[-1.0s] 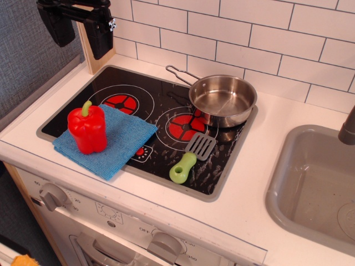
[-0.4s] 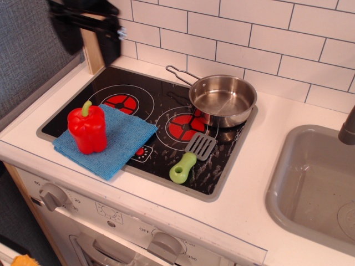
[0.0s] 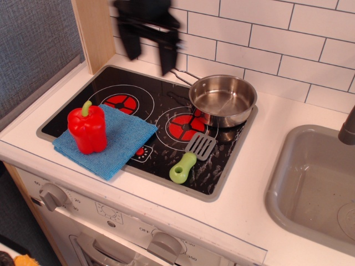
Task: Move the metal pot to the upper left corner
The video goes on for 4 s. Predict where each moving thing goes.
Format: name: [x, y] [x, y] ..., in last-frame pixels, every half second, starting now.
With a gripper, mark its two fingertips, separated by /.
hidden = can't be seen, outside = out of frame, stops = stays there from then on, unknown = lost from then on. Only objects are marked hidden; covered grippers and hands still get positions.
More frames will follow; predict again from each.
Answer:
metal pot: [221, 99] [221, 99] [221, 99] [218, 98] [216, 85] [169, 44] [89, 71] [90, 71] [108, 78]
black robot gripper: [133, 58]/[168, 73] [214, 76]/[244, 95] [226, 106]/[252, 127] [231, 109]/[246, 121] [235, 98]/[243, 104] [194, 56]/[202, 60] [119, 79]/[128, 83] [116, 80]/[125, 84] [128, 84]/[137, 89]

